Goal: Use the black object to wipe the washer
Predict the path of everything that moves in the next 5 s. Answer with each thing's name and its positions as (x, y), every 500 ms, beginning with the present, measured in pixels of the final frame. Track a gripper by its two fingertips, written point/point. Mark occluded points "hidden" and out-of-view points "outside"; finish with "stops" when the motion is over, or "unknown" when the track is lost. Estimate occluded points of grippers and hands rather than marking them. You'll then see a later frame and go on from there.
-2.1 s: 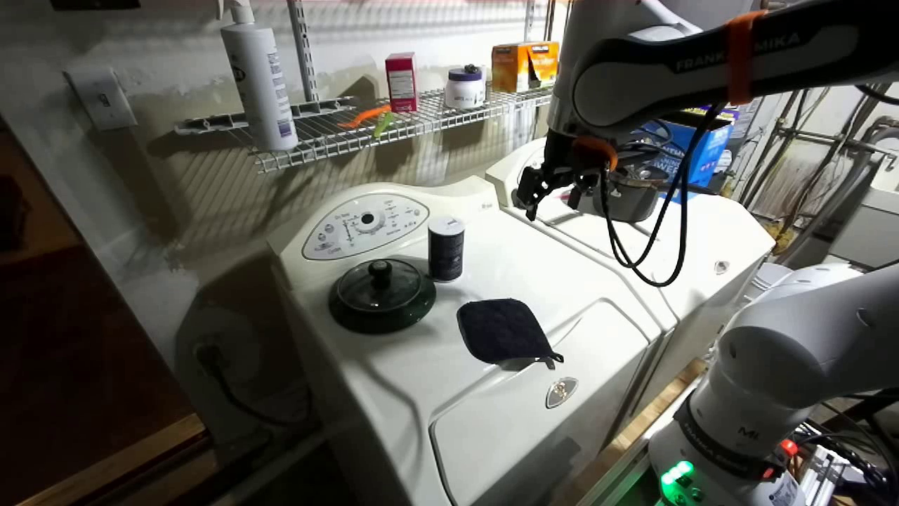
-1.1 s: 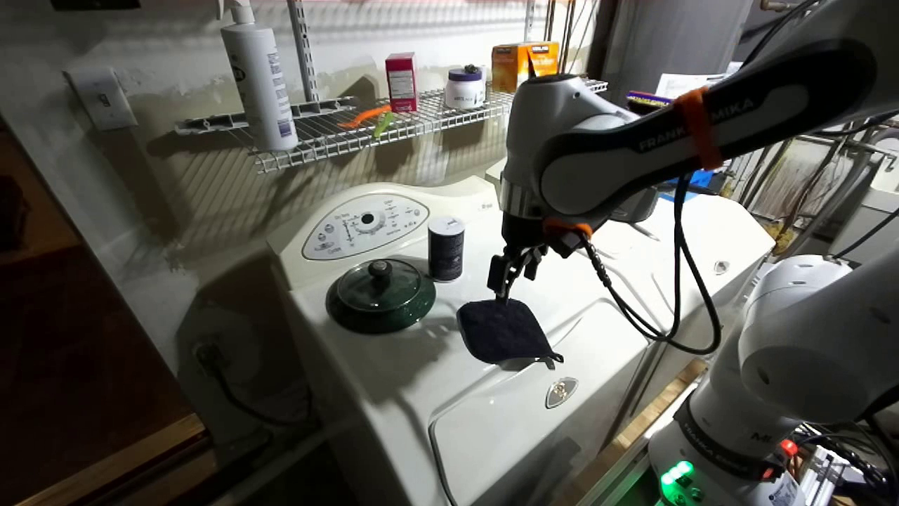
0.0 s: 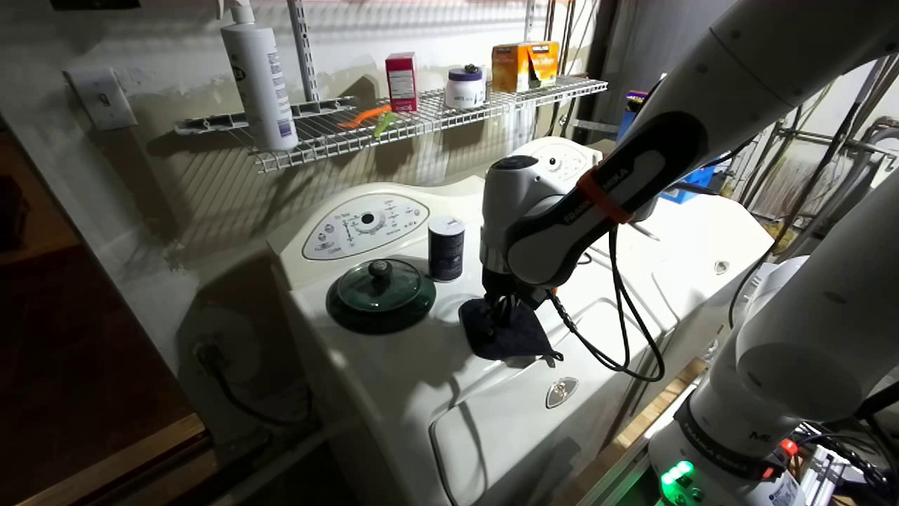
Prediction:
black pot holder: (503, 330) (504, 323) (514, 286) (523, 243) (517, 235) (514, 232) (499, 232) (479, 242) (486, 234) (507, 228) (528, 225)
gripper: (504, 325)/(491, 338) (496, 326)/(492, 330) (508, 284)/(505, 286) (520, 237)/(517, 239) (512, 233)/(509, 234) (511, 228)/(508, 230) (497, 226)/(494, 227) (471, 241)/(468, 243) (476, 234)/(473, 236) (504, 228)/(500, 229) (527, 225)/(524, 225)

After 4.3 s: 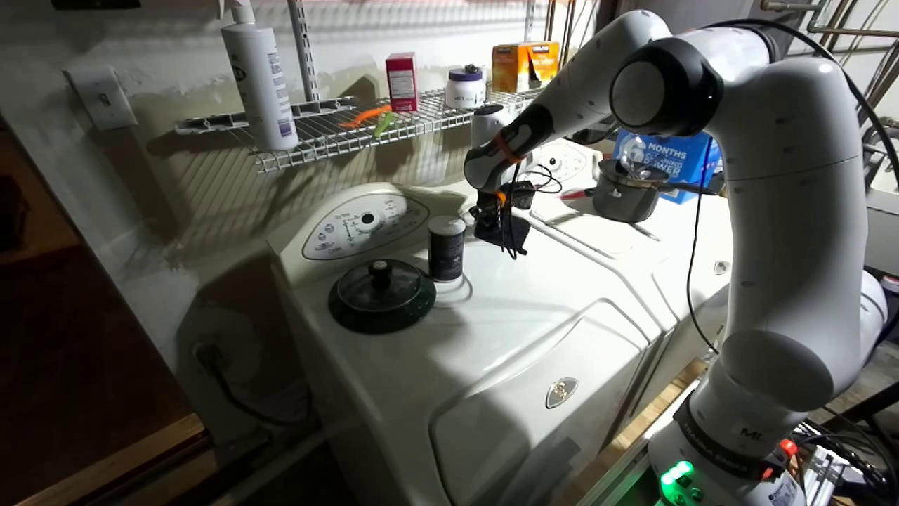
black pot holder: (500, 229) (521, 226) (537, 223) (522, 221) (510, 222) (510, 232) (510, 242) (528, 240) (553, 232) (559, 229) (540, 231)
gripper: (495, 230)/(492, 231) (520, 226)/(516, 227) (534, 223)/(531, 223) (530, 216)/(526, 217) (493, 225)/(490, 227) (480, 265)/(477, 267) (491, 255)/(488, 256) (522, 240)/(519, 241) (544, 230)/(541, 231) (555, 225)/(551, 226) (540, 208)/(536, 209)

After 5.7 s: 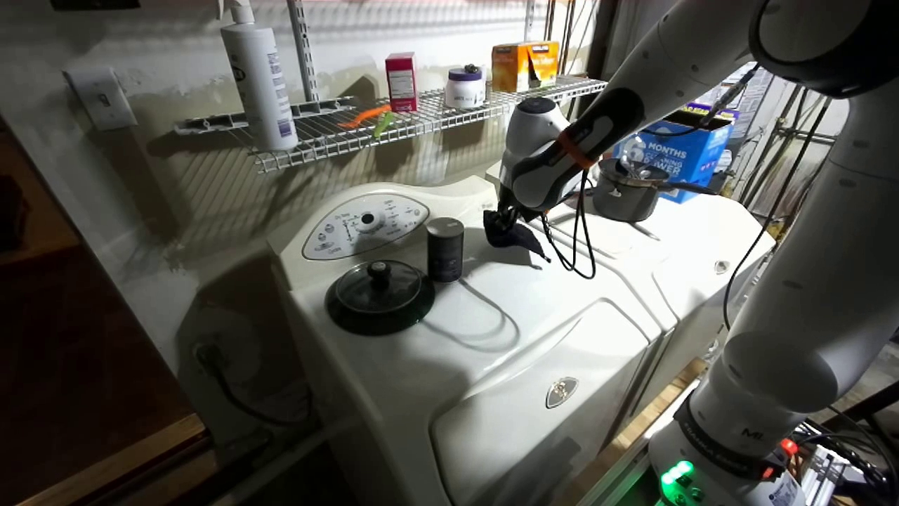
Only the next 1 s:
black pot holder: (511, 233) (517, 248) (522, 262)
gripper: (507, 231)/(504, 233) (507, 263)/(505, 266) (525, 252)/(516, 260)

